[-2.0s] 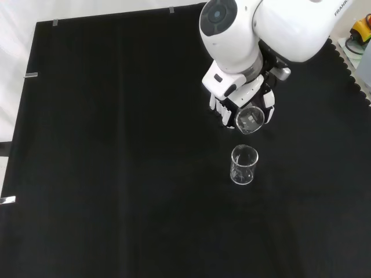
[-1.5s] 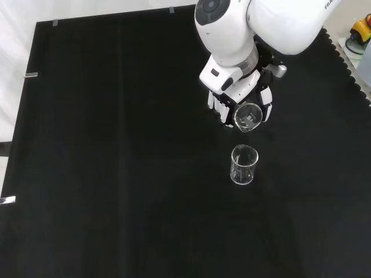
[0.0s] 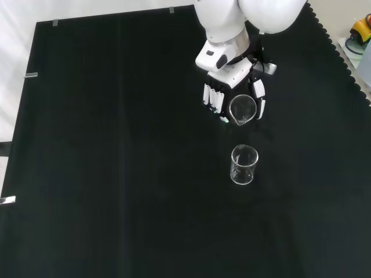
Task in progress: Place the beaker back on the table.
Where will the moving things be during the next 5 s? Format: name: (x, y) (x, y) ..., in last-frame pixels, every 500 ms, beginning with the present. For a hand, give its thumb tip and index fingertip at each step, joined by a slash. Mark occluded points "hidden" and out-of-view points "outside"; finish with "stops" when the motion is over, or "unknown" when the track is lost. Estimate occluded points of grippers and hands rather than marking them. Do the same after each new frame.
clear glass beaker with spout: (242, 112) (240, 112) (238, 115) (236, 117) (235, 121) (234, 125) (232, 129) stops
white five-fingered robot hand: (257, 119)/(228, 120) (256, 121)/(226, 121) (254, 124)/(224, 122) (252, 127)/(223, 124) (250, 130)/(222, 127) (249, 134)/(221, 132) (249, 137)/(220, 136) (247, 138)/(219, 137) stops

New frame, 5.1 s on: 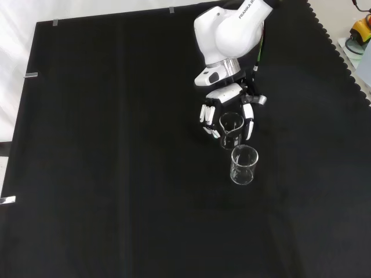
white five-fingered robot hand: (246, 139)/(220, 137) (248, 139)/(223, 136) (247, 138)/(224, 136) (246, 138)/(222, 138) (245, 138)/(219, 140) (244, 138)/(211, 142) (245, 138)/(211, 144) (246, 136)/(211, 144) (247, 132)/(210, 138) (248, 124)/(208, 129) (252, 114)/(210, 116)

